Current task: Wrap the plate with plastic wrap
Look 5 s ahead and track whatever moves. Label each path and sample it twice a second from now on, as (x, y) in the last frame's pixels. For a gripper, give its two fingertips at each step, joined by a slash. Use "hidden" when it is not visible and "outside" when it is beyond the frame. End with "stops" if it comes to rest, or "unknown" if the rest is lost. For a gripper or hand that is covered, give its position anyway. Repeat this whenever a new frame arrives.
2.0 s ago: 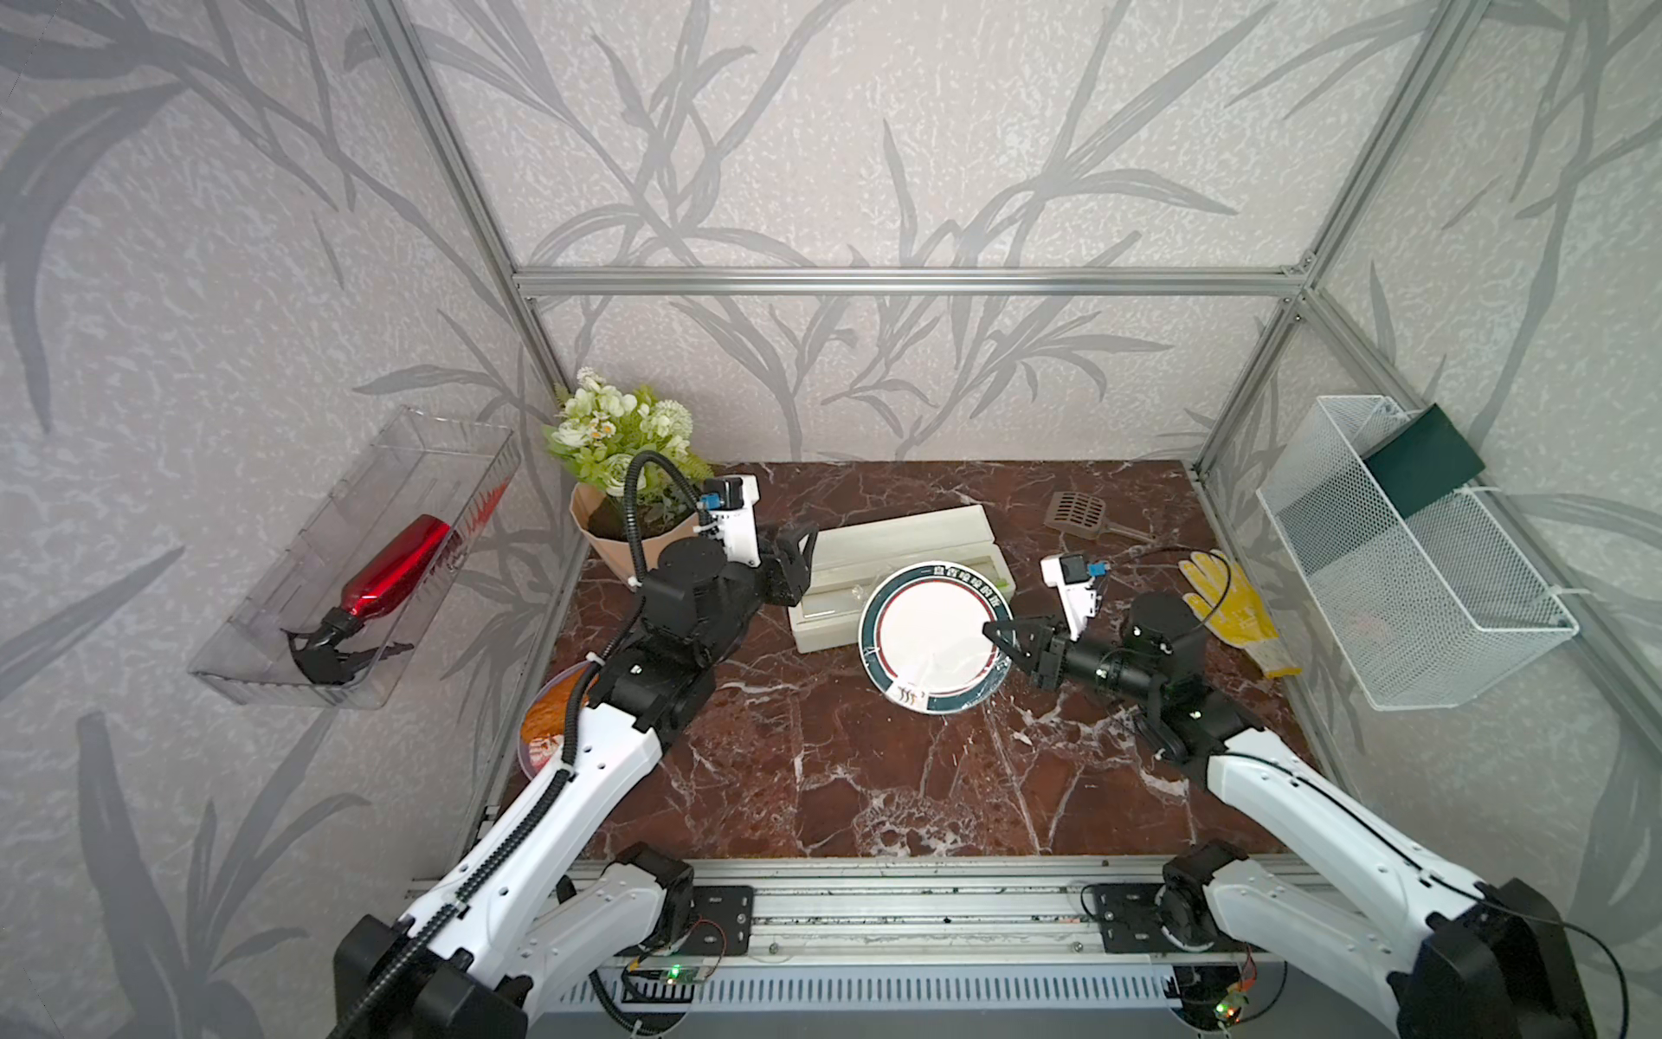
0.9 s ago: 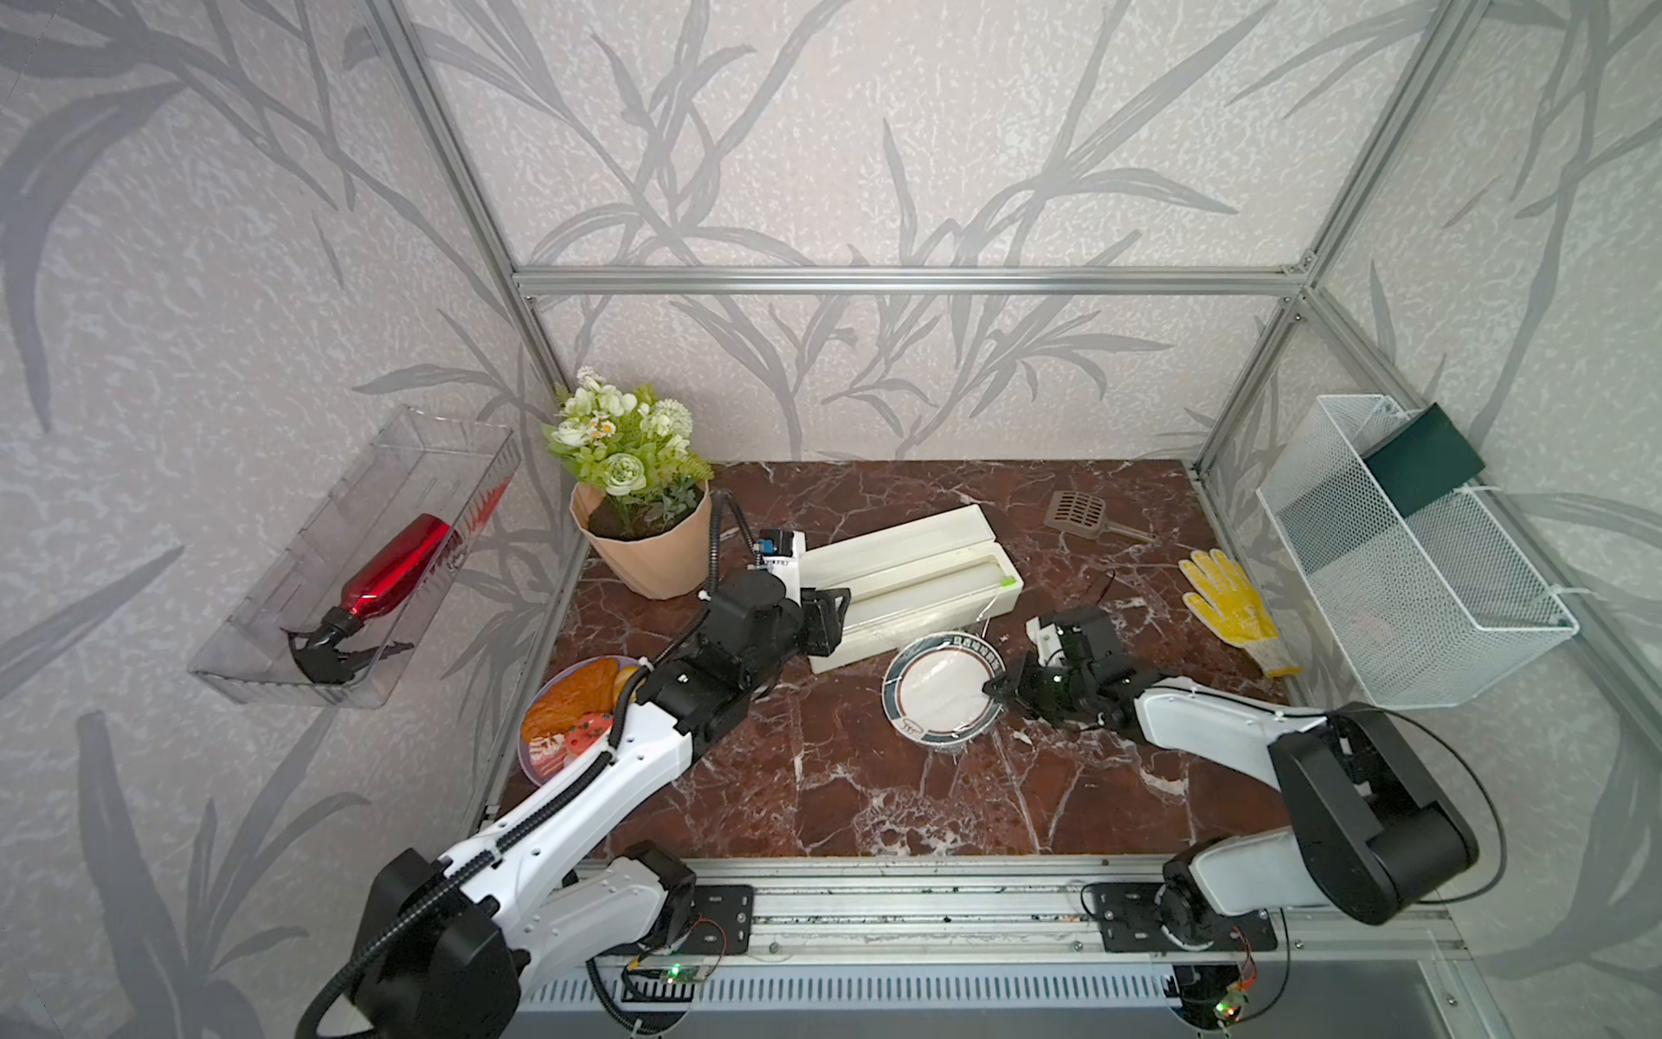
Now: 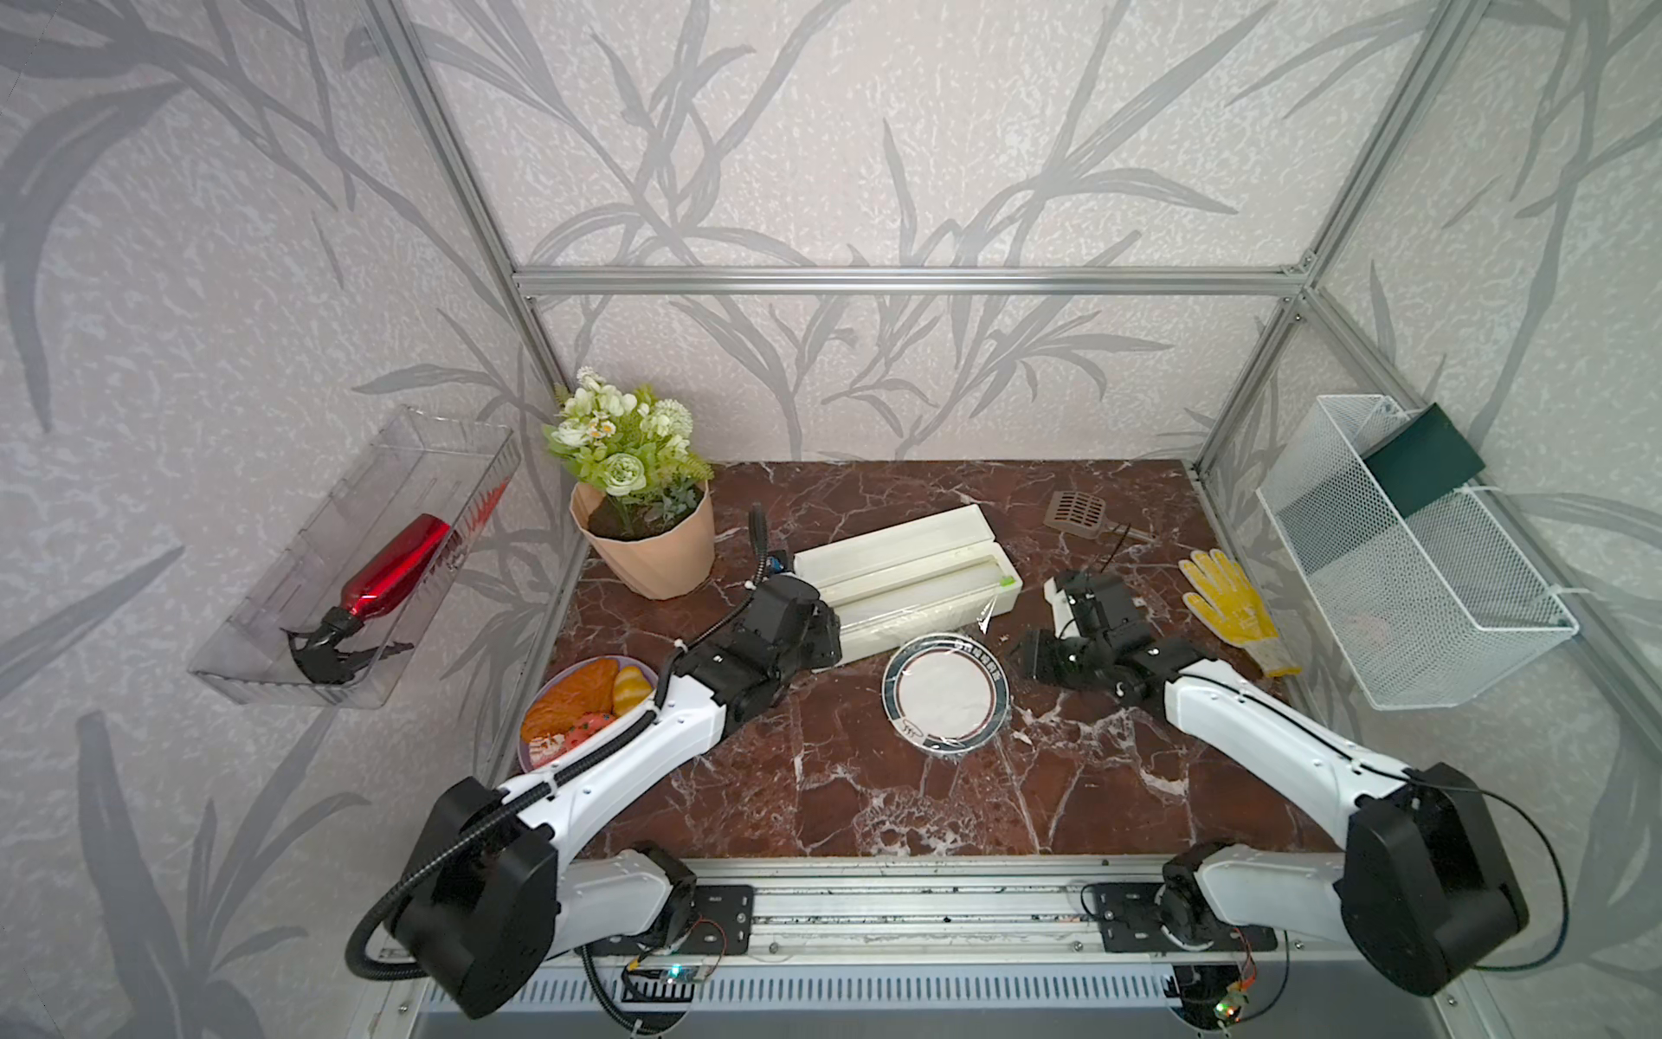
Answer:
robot's left gripper: (797, 626)/(835, 620) (796, 603)/(829, 590) (803, 574)/(834, 563) (786, 593)/(816, 580) (798, 609)/(820, 596) stops
robot's right gripper: (1007, 655)/(1039, 661) (989, 558)/(1021, 562) (1000, 570)/(1026, 573) (1018, 560)/(1042, 559) (1016, 575)/(1035, 573) (1013, 580)/(1026, 579) (1015, 580)/(1023, 579) (1012, 581)/(1018, 580) (1006, 581)/(1012, 580) (986, 582)/(992, 582) (970, 585)/(976, 585)

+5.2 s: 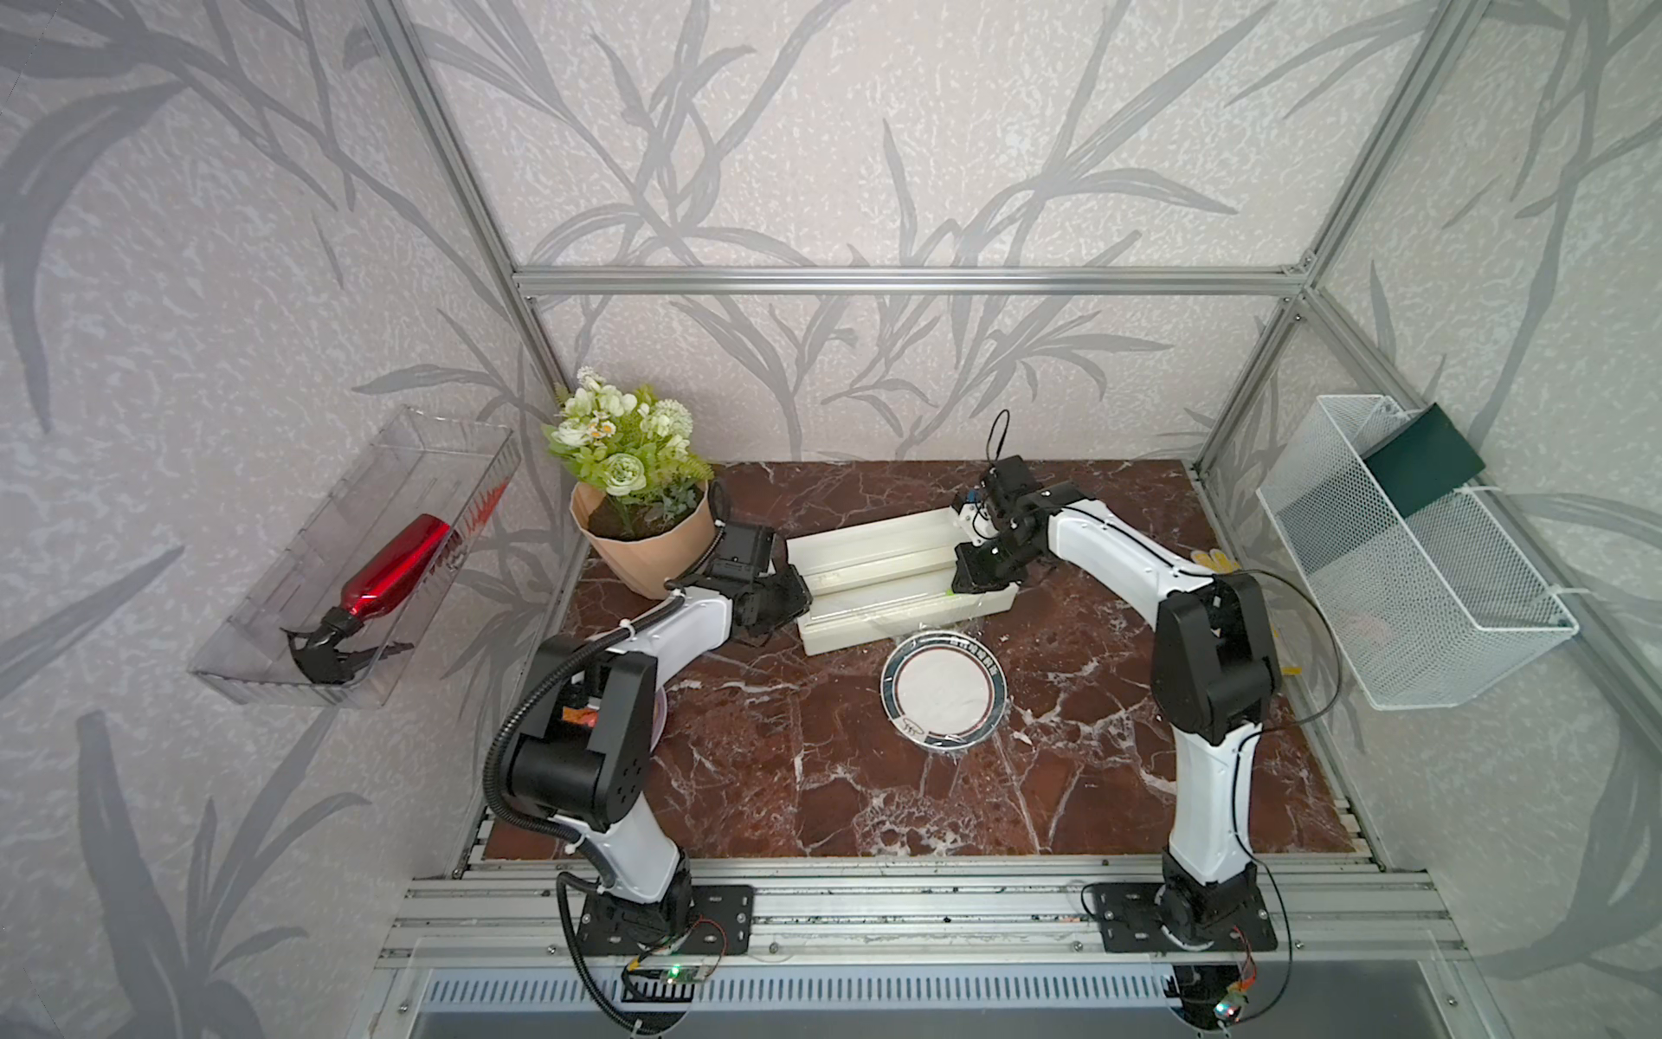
robot's right gripper: (951, 590)/(957, 589) (912, 614)/(917, 613) (918, 601)/(929, 600) (921, 581)/(933, 579) (924, 590)/(933, 589) (919, 591)/(926, 591) (904, 595)/(911, 595) (869, 604)/(875, 604) (849, 603)/(855, 603) (802, 636)/(809, 635) (837, 605)/(849, 605)

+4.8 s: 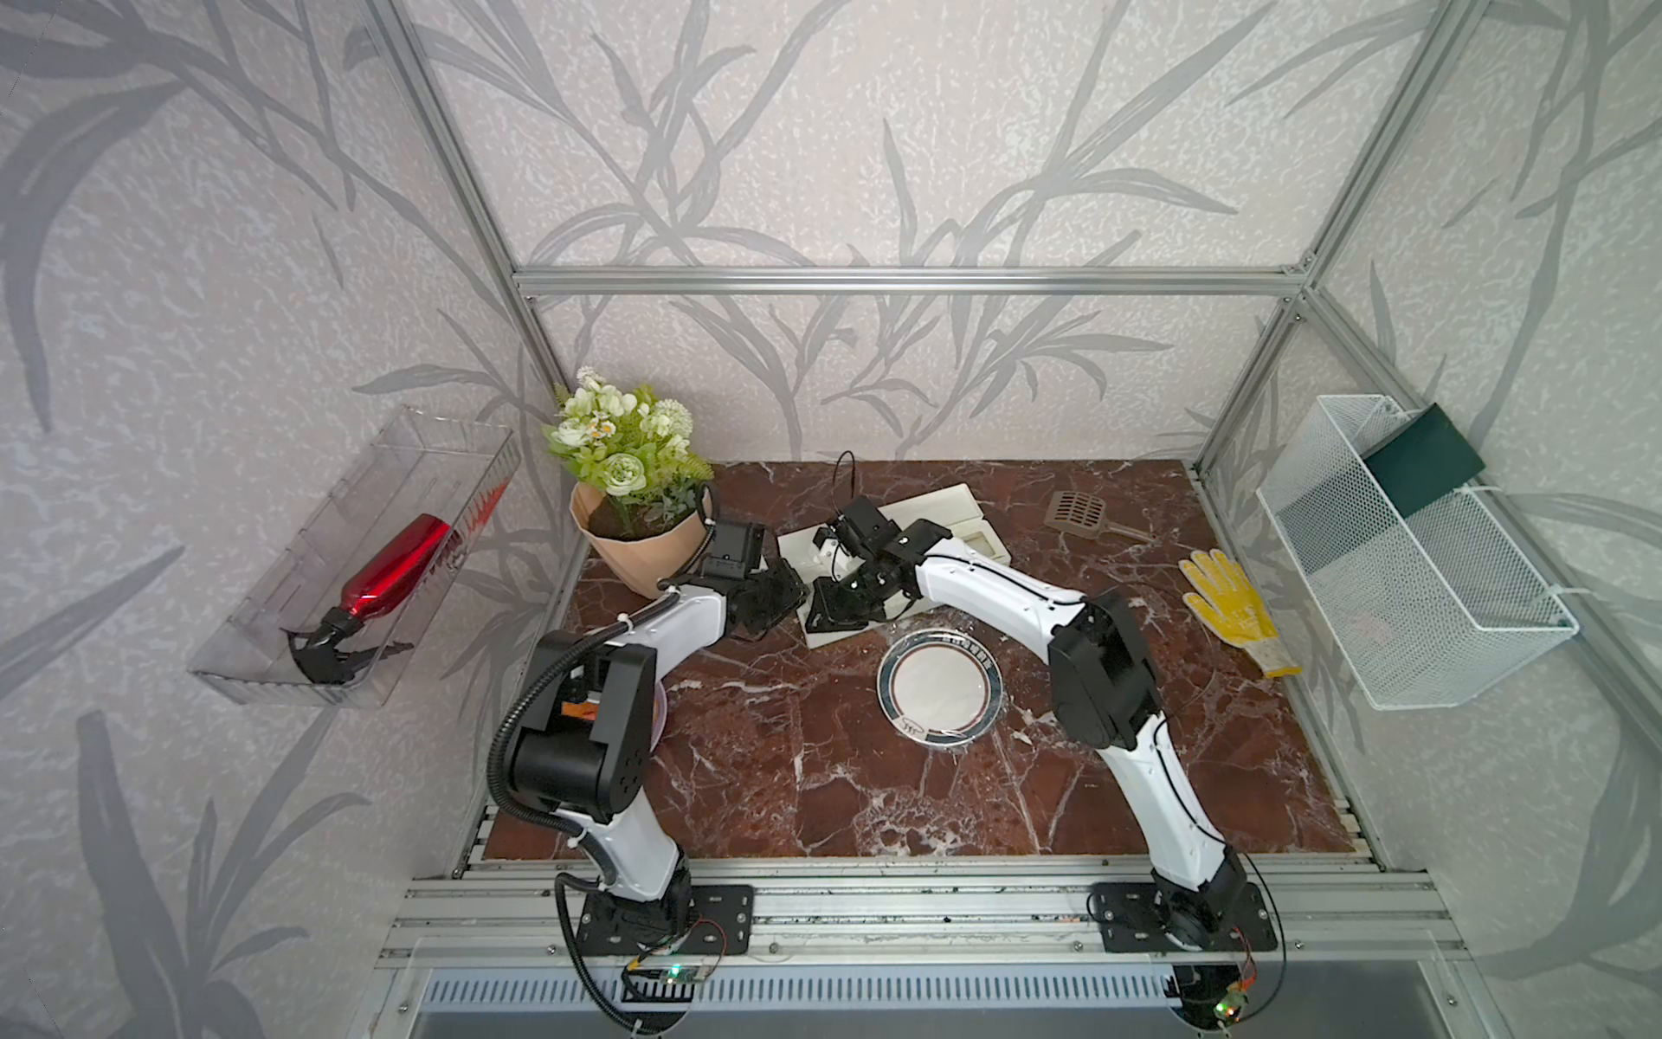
cream plastic wrap dispenser: (888, 561) (883, 543) (873, 521) (887, 562) (891, 571) (889, 565) (883, 551) stops
robot's left gripper: (795, 599)/(806, 590) (796, 565)/(807, 557) (779, 527)/(798, 519) (812, 564)/(832, 561) (868, 655)/(886, 655) (862, 674)/(879, 673) (842, 636)/(861, 633) (879, 644)/(900, 644) (897, 633)/(917, 632) stops
robot's right gripper: (807, 626)/(817, 625) (902, 561)/(917, 563) (967, 626)/(988, 625) (985, 654)/(1007, 653) (998, 652)/(1021, 652) (999, 668)/(1022, 668) (989, 687)/(1013, 692) (985, 694)/(1007, 702) (979, 696)/(1000, 705) (975, 698)/(990, 705) (980, 700)/(985, 704)

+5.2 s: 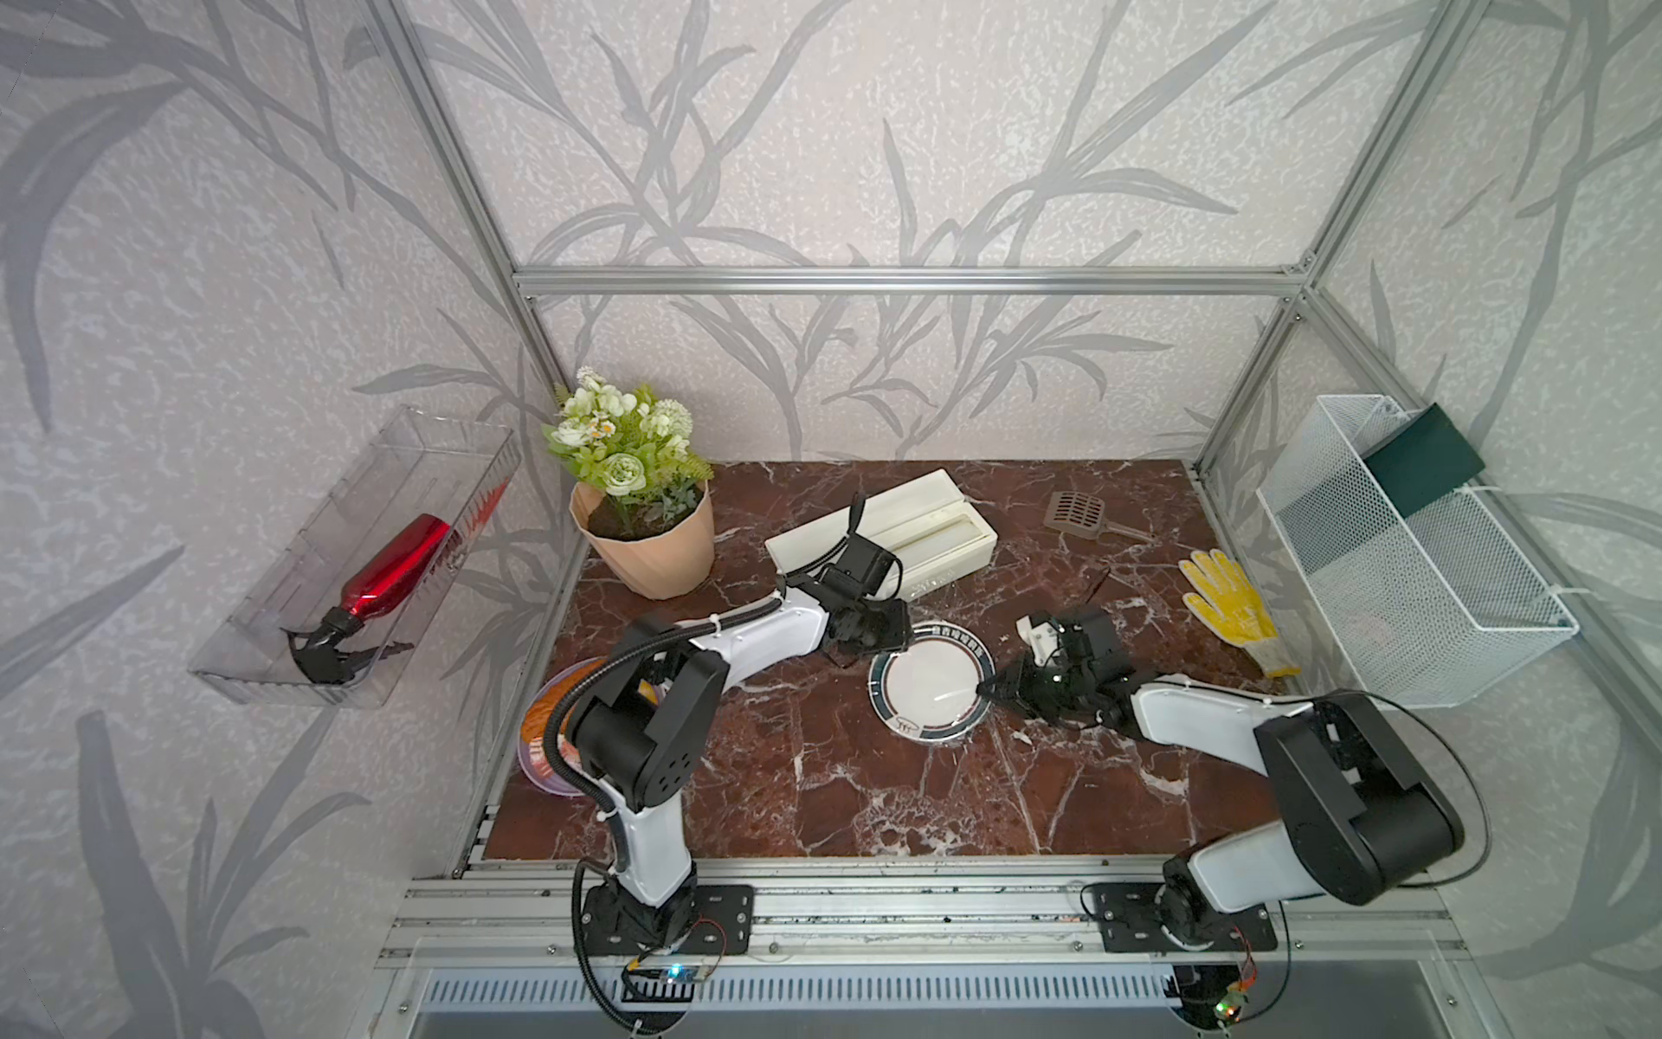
white plate with dark green rim: (932, 683) (934, 694) (939, 707) (944, 712) (947, 704) (949, 697) (964, 709) (969, 734) (965, 746) stops
clear plastic wrap sheet: (930, 675) (931, 686) (937, 700) (942, 704) (947, 696) (949, 690) (964, 702) (969, 726) (965, 740) stops
robot's left gripper: (893, 640)/(914, 637) (889, 620)/(915, 620) (898, 636)/(934, 634) (914, 655)/(938, 646) (929, 649)/(941, 635) (931, 643)/(940, 631) (936, 647)/(940, 643) (945, 685)/(948, 683) stops
robot's right gripper: (978, 689)/(980, 691) (984, 696)/(986, 698) (994, 711)/(996, 712) (997, 711)/(998, 712) (1000, 705)/(1002, 706) (1003, 700)/(1005, 701) (1008, 698)/(1010, 699) (1018, 672)/(1033, 675) (998, 689)/(1012, 674) (943, 653)/(970, 627) (957, 625)/(958, 624)

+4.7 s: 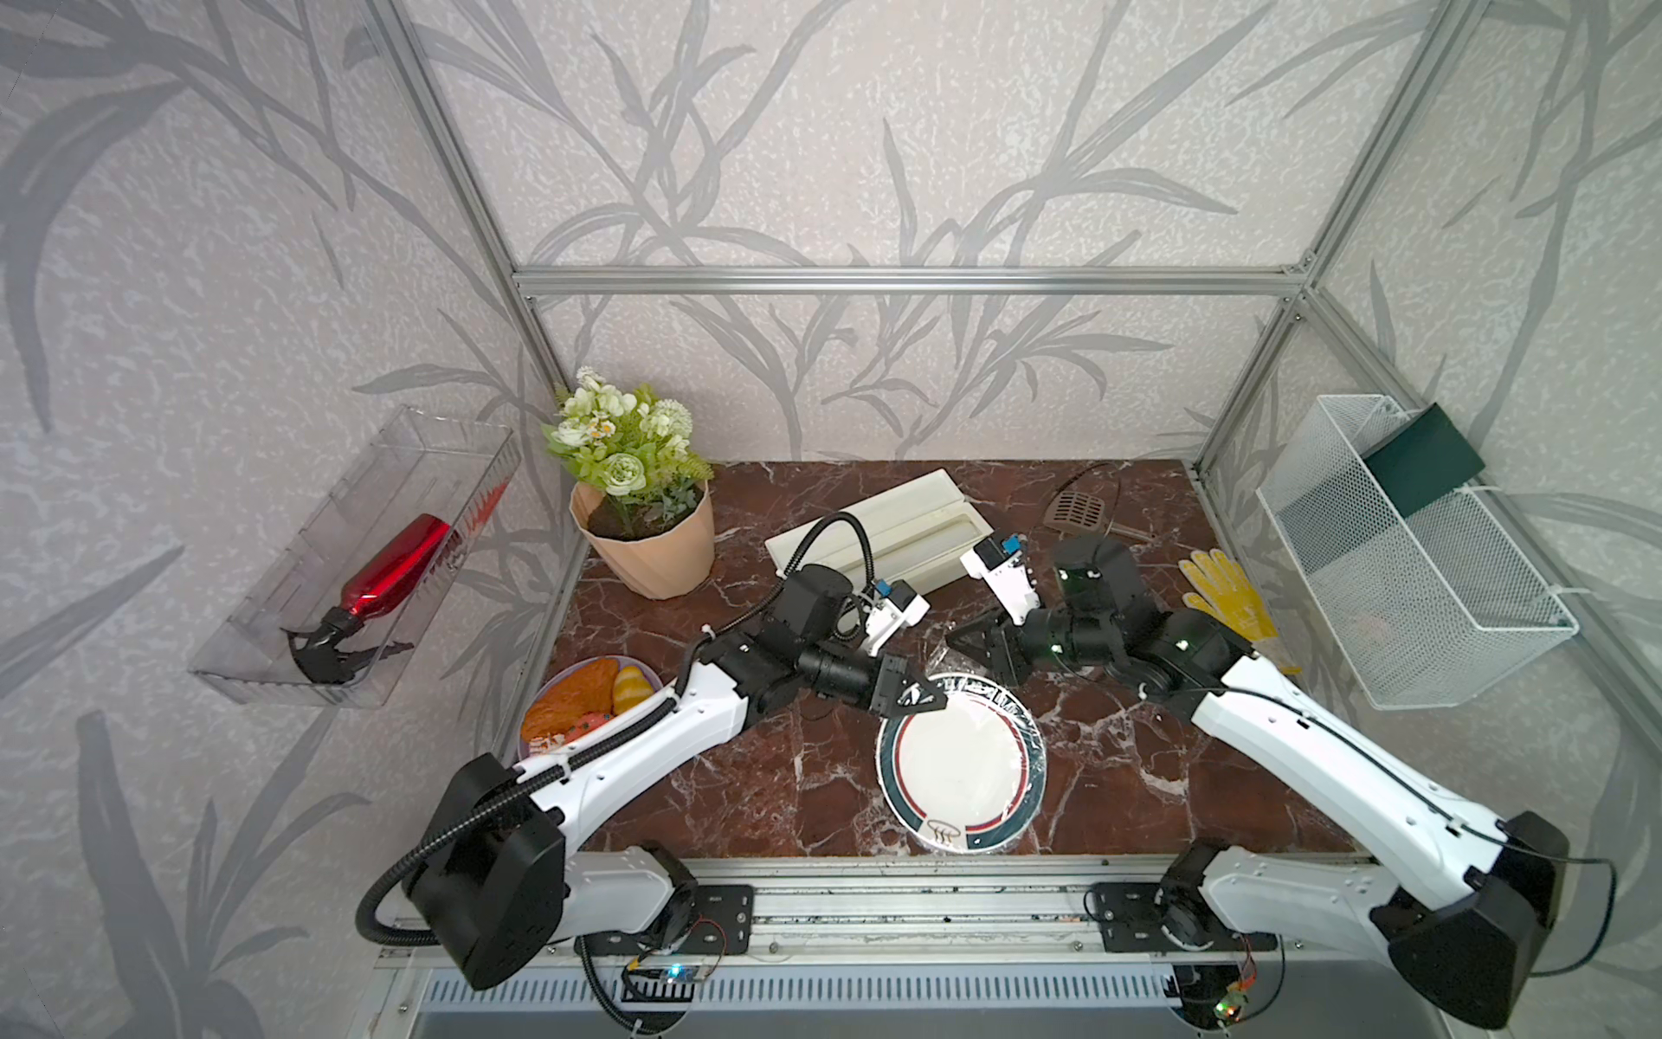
white plate with dark green rim: (961, 761) (958, 747) (956, 727) (950, 696) (958, 686) (974, 696) (976, 727) (976, 730) (978, 722) (985, 723) (962, 730)
clear plastic wrap sheet: (961, 756) (958, 744) (956, 727) (950, 696) (958, 686) (974, 696) (976, 727) (976, 730) (978, 722) (985, 723) (962, 730)
robot's left gripper: (943, 703)/(945, 704) (939, 686)/(941, 688) (932, 670)/(935, 672) (918, 648)/(921, 649) (922, 639)/(925, 640) (871, 628)/(902, 634) (905, 650)/(934, 654) (924, 664)/(949, 663) (957, 679)/(968, 676) (962, 678)/(965, 678) (917, 700)/(921, 699)
robot's right gripper: (948, 638)/(951, 635) (950, 640)/(951, 640) (1011, 628)/(1032, 627) (1013, 681)/(1031, 685) (992, 662)/(995, 664) (1009, 670)/(1010, 671) (1010, 693)/(1012, 693) (1008, 694)/(1010, 694) (1007, 686)/(1008, 686) (1008, 686)/(1017, 684) (1050, 687)/(1074, 680)

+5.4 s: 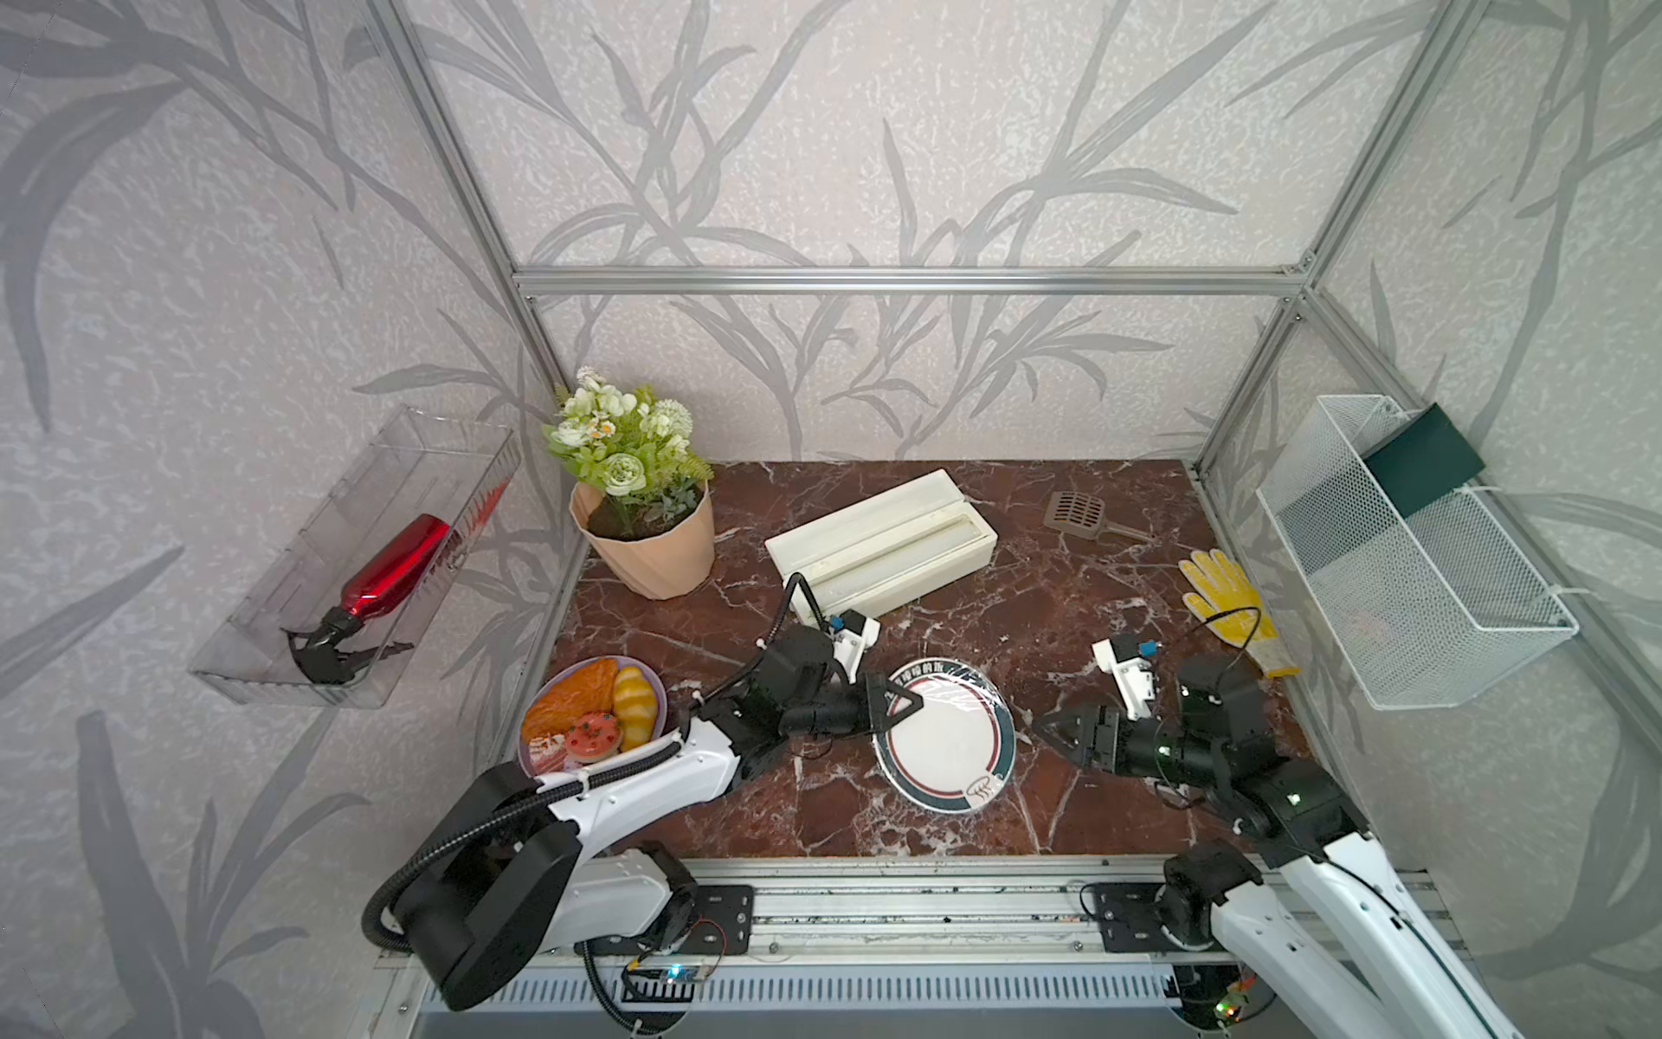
white plate with dark green rim: (945, 735) (943, 732) (950, 727) (956, 725) (962, 723) (973, 712) (988, 695) (993, 687) (1000, 714) (1000, 739) (979, 753)
clear plastic wrap sheet: (945, 735) (943, 732) (950, 727) (956, 725) (962, 723) (973, 712) (988, 695) (993, 687) (1000, 714) (1000, 739) (979, 753)
robot's left gripper: (918, 705)/(921, 704) (916, 702)/(920, 701) (923, 700)/(926, 699) (929, 699)/(932, 698) (933, 695)/(939, 691) (890, 680)/(923, 664) (922, 711)/(945, 698) (947, 699)/(955, 693) (922, 715)/(951, 698) (859, 720)/(900, 710) (851, 717)/(892, 706)
robot's right gripper: (1032, 725)/(1056, 730) (1007, 737)/(1027, 749) (996, 728)/(1012, 740) (1002, 727)/(1004, 730) (1009, 720)/(1010, 721) (1032, 706)/(1034, 708) (1042, 698)/(1044, 700) (1038, 696)/(1039, 698) (1048, 707)/(1050, 709) (1056, 739)/(1059, 740) (1013, 736)/(1016, 738)

